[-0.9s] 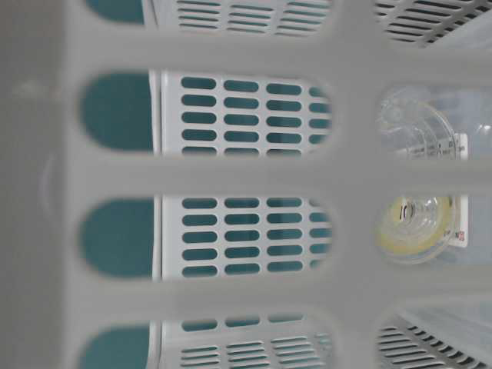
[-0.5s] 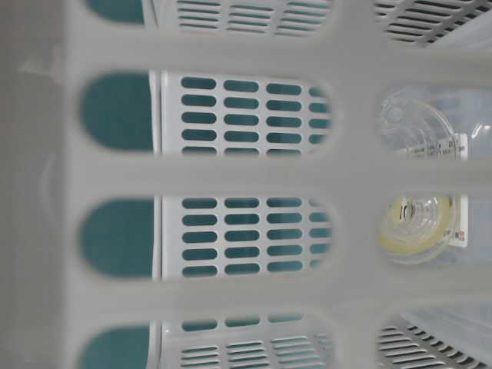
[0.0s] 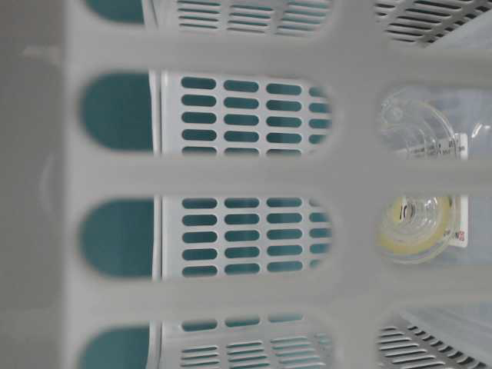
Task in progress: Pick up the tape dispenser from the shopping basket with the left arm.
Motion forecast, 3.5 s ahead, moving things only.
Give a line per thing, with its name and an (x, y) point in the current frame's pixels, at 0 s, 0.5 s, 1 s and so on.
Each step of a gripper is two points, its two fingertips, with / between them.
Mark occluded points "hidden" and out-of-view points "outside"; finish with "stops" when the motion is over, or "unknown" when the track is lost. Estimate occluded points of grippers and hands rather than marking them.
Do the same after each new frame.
clear tape dispenser with yellowish tape: (414, 180) (414, 180) (414, 180) (315, 166) hidden hidden hidden hidden
black robot gripper: outside (214, 204)/(216, 221) (390, 202)/(395, 219) (327, 194)/(324, 193) outside outside outside outside

